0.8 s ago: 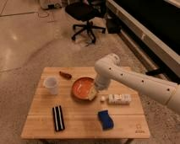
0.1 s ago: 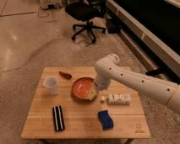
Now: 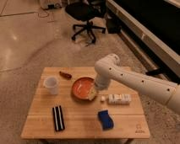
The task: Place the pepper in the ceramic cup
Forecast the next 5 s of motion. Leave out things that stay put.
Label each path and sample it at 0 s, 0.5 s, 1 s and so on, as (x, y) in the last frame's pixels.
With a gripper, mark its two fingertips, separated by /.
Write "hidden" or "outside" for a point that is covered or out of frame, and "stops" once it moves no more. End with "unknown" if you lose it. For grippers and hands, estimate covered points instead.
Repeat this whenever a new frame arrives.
dark red pepper: (66, 75) (66, 75) (66, 75) (66, 75) (66, 75) (66, 75) (66, 75) (66, 75) (66, 75) (66, 74) (66, 71)
robot's right gripper: (90, 98)/(103, 88) (90, 98)/(103, 88) (90, 98)/(103, 88) (88, 94)/(101, 85) (79, 84)/(92, 75) (67, 75)/(78, 66) (59, 75)/(68, 65) (58, 77)/(66, 67) (58, 79)/(65, 70) (62, 75)/(64, 72) (62, 70)/(63, 70)

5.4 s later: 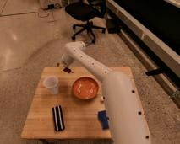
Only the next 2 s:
dark red pepper: (65, 69) (58, 72) (50, 74) (50, 76) (49, 77)
robot's right gripper: (61, 68)/(61, 67) (54, 71)/(54, 70) (46, 74)/(46, 73) (41, 78)/(43, 72) (39, 83)/(45, 70)

